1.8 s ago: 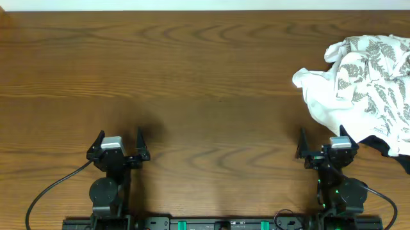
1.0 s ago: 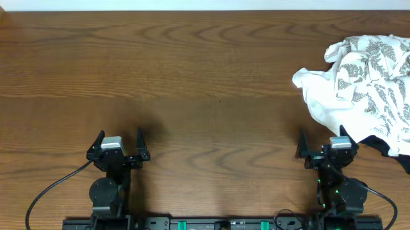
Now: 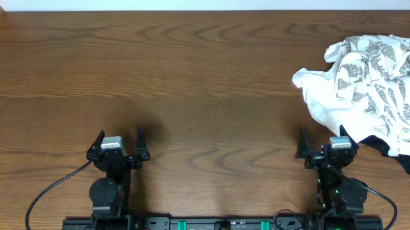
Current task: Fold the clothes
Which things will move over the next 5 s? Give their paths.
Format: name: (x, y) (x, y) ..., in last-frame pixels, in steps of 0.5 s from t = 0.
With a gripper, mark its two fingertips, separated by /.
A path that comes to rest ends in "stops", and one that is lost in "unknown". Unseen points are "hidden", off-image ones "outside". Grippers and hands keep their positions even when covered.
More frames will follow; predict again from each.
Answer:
white fern-print dress: (377, 84) (377, 84) (377, 84) (377, 84) (377, 84) (377, 84) (377, 84) (377, 84) (376, 84) (369, 77) (340, 69)
robot's right gripper: (301, 128)/(337, 126) (301, 128)/(337, 126) (305, 124)/(341, 125) (308, 111)/(343, 114) (350, 100)/(387, 114) (378, 115)/(409, 134) (385, 113)/outside (381, 116)/(409, 135) (389, 128)/(389, 128) (405, 74)/(405, 74) (275, 67)/(275, 67)

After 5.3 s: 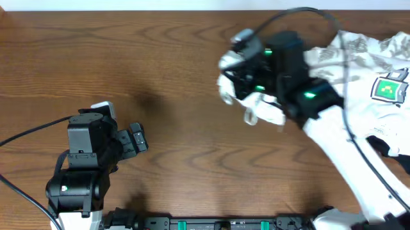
white fern-print dress: (311, 72) (301, 80) (295, 83) (284, 88) (279, 88) (279, 88) (279, 88) (279, 88) (280, 83) (281, 78) (279, 82)
robot's left gripper: (107, 135)/(141, 127) (107, 135)/(141, 127) (107, 135)/(141, 127) (107, 135)/(141, 127) (108, 135)/(141, 127) (110, 135)/(142, 127) (110, 135)/(143, 127) (110, 135)/(143, 127) (110, 134)/(143, 126) (110, 133)/(142, 125) (112, 126)/(144, 118)
robot's right gripper: (218, 70)/(218, 70) (193, 117)/(193, 117) (189, 105)/(189, 105) (183, 108)/(199, 87) (250, 93)/(273, 89) (232, 125)/(250, 123) (233, 132)/(248, 131) (233, 136)/(236, 136) (223, 113)/(223, 113) (197, 77)/(215, 68) (236, 74)/(258, 66)

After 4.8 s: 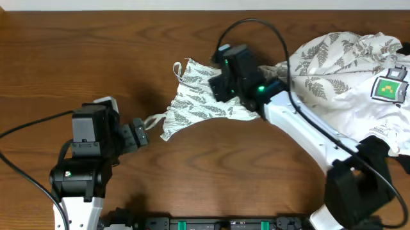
white fern-print dress: (279, 82) (279, 82) (279, 82) (278, 82) (264, 106) (264, 106) (264, 106) (264, 107) (259, 114) stops
robot's left gripper: (110, 131)/(142, 123) (118, 127)/(148, 118) (121, 127)/(151, 118) (122, 127)/(151, 117) (121, 125)/(151, 115) (121, 125)/(151, 115) (121, 125)/(151, 115) (121, 125)/(151, 116) (123, 125)/(152, 115) (140, 133)/(170, 128) (156, 142)/(183, 133)
robot's right gripper: (214, 83)/(234, 73) (258, 69)/(282, 57) (256, 93)/(263, 87) (258, 99)/(258, 99) (240, 148)/(253, 136) (226, 117)/(239, 108) (230, 115)/(231, 114) (212, 123)/(212, 123) (204, 156)/(206, 149) (224, 107)/(232, 100) (247, 101)/(256, 94)

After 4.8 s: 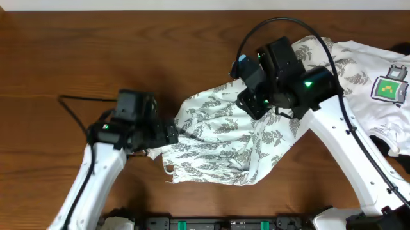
white fern-print dress: (258, 116) (258, 116) (245, 105) (225, 95) stops
white T-shirt with green robot print: (362, 99) (362, 99) (362, 99) (362, 99) (362, 99) (362, 99) (362, 99) (367, 99) (375, 102) stops
robot's left gripper: (150, 138)/(179, 132) (166, 142)/(188, 132) (166, 105)/(166, 105) (90, 81)/(109, 67) (113, 115)/(138, 98) (128, 125)/(154, 112) stops
robot's right gripper: (239, 104)/(247, 97) (258, 97)/(267, 92) (273, 92)/(279, 89) (304, 88)/(315, 87) (303, 91)/(314, 90) (336, 92)/(336, 92) (341, 113)/(341, 113) (351, 116)/(351, 116) (387, 126)/(387, 126) (355, 72)/(357, 73) (336, 93)/(336, 93)

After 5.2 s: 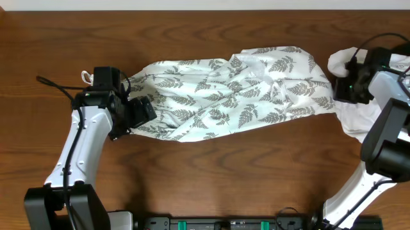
white fern-print dress: (223, 94) (223, 94) (222, 94) (220, 95) (208, 98) (198, 99) (195, 99) (197, 99) (199, 99) stops
robot's left gripper: (128, 127)/(154, 113) (127, 127)/(154, 113) (118, 116)/(145, 104) (129, 129)/(154, 118) (108, 141)/(133, 126) (93, 138)/(116, 120) (87, 140)/(108, 119) (87, 140)/(108, 119) (87, 140)/(108, 119) (89, 142)/(110, 122) (92, 145)/(113, 125)
robot's right gripper: (342, 96)/(342, 96) (382, 112)/(383, 113) (376, 65)/(376, 65) (343, 59)/(343, 59) (339, 72)/(339, 72) (306, 104)/(311, 104) (257, 105)/(272, 98) (257, 110)/(258, 109) (314, 94)/(314, 94) (336, 93)/(337, 93) (338, 99)/(339, 100)

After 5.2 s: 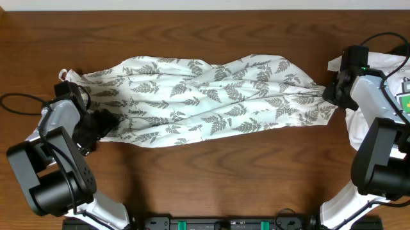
white fern-print dress: (201, 101) (201, 101) (196, 97) (194, 98) (194, 98) (194, 98) (194, 98) (194, 98) (195, 96) (196, 91) (197, 87)
robot's left gripper: (95, 146)/(115, 126) (108, 132)/(108, 132) (88, 111)/(89, 110) (88, 112)/(88, 112) (88, 112)/(89, 112) (88, 112)/(89, 112) (88, 112)/(89, 112) (88, 112)/(89, 112) (88, 112)/(89, 112) (88, 112)/(89, 112) (88, 104)/(88, 103)
robot's right gripper: (337, 100)/(339, 101) (333, 104)/(336, 105) (323, 92)/(329, 93) (286, 107)/(298, 105) (285, 117)/(297, 113) (290, 114)/(290, 114) (289, 108)/(297, 105) (283, 112)/(298, 102) (283, 114)/(293, 106) (290, 104)/(290, 104) (318, 62)/(318, 62)

